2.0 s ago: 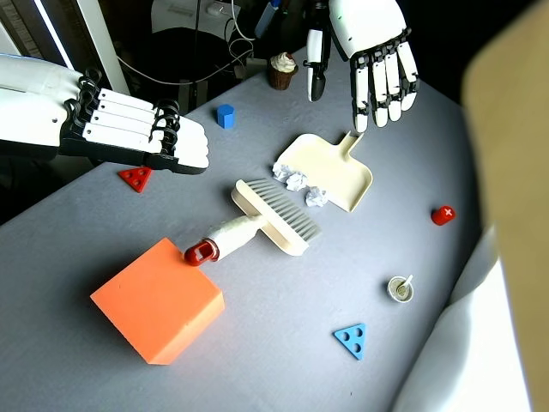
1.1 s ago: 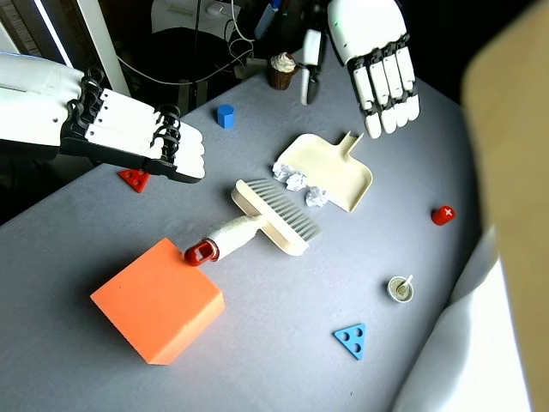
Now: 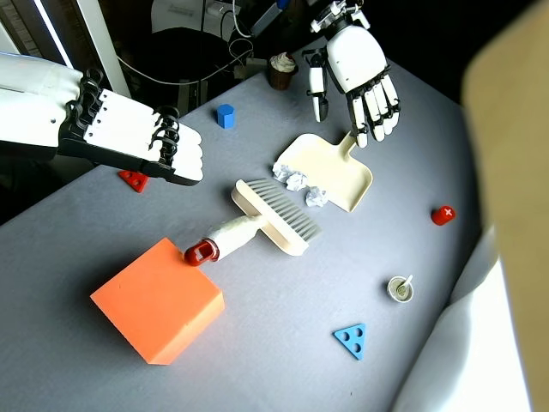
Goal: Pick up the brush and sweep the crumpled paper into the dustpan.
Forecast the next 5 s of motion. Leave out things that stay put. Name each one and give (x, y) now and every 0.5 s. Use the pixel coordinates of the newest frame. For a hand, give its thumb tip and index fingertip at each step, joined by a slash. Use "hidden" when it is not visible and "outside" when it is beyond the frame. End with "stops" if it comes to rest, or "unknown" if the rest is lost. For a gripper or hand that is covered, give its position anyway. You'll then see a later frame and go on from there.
cream dustpan: (327, 170) (327, 170) (327, 170) (327, 170) (317, 160) (317, 159) (325, 161) (325, 169) (323, 175) stops
left robot hand: (105, 155)/(198, 180) (105, 155)/(199, 180) (105, 155)/(199, 180) (105, 155)/(199, 180) (105, 154)/(199, 179) (105, 154)/(198, 179) (105, 157)/(200, 183) (103, 163)/(200, 156) (99, 173)/(200, 147) (95, 189)/(198, 172) (111, 204)/(203, 197)
right robot hand: (321, 118)/(362, 145) (323, 126)/(360, 152) (322, 131)/(359, 155) (321, 136)/(357, 158) (331, 131)/(348, 143) (332, 130)/(349, 142) (345, 130)/(362, 142) (345, 136)/(363, 149) (344, 141)/(361, 154) stops

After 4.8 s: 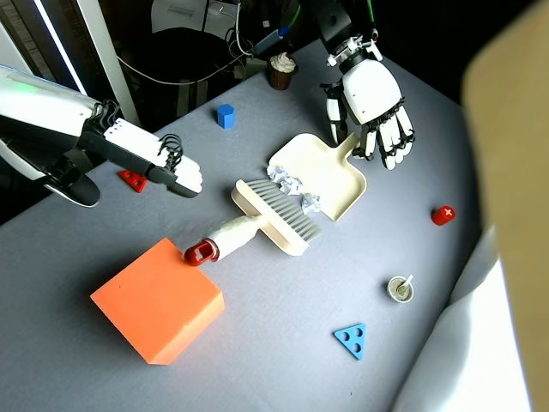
cream brush with red handle tip: (260, 221) (260, 221) (260, 221) (260, 221) (260, 221) (260, 221) (260, 221) (260, 221) (252, 217) (246, 211) (244, 198)
left robot hand: (94, 200)/(196, 193) (135, 210)/(213, 203) (169, 212)/(229, 207) (191, 217)/(247, 219) (206, 233)/(263, 243) (219, 239)/(279, 249) (227, 245)/(284, 258) (235, 251)/(286, 268) (237, 251)/(264, 261) (239, 250)/(253, 243) (247, 240)/(248, 219)

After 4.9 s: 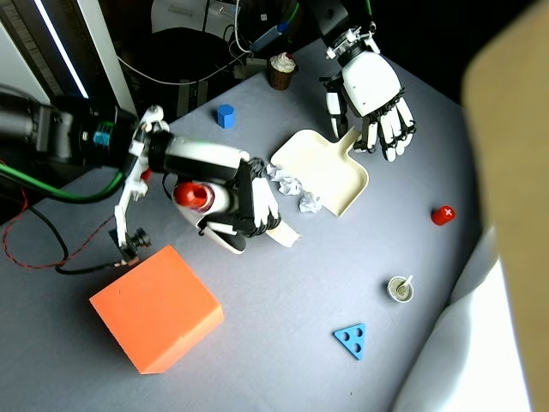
cream brush with red handle tip: (241, 206) (256, 168) (260, 171) (261, 192) (283, 173) (291, 160) (289, 169) (294, 156) (292, 148) (280, 150) (250, 156)
crumpled paper ball: (310, 203) (310, 203) (309, 203) (309, 203) hidden hidden hidden hidden (323, 176) stops
left robot hand: (241, 249)/(244, 229) (269, 207)/(268, 180) (274, 209)/(270, 180) (271, 229)/(268, 201) (300, 205)/(295, 177) (308, 192)/(299, 164) (305, 206)/(295, 174) (313, 189)/(301, 162) (317, 184)/(300, 161) (303, 192)/(284, 167) (267, 204)/(240, 173)

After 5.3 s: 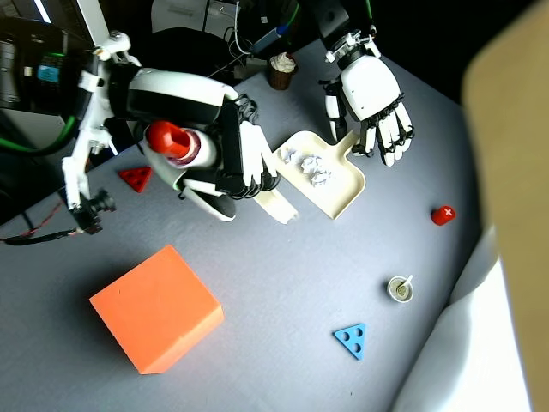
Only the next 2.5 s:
cream brush with red handle tip: (221, 172) (204, 180) (214, 160) (216, 189) (243, 213) (265, 240)
left robot hand: (232, 216)/(199, 186) (211, 226)/(182, 208) (185, 168)/(193, 196) (203, 165)/(234, 210) (200, 193)/(256, 216) (189, 215)/(246, 240)
right robot hand: (340, 139)/(356, 152) (332, 140)/(377, 170) (338, 135)/(382, 161) (345, 128)/(393, 152) (331, 126)/(378, 154) (329, 127)/(377, 154)

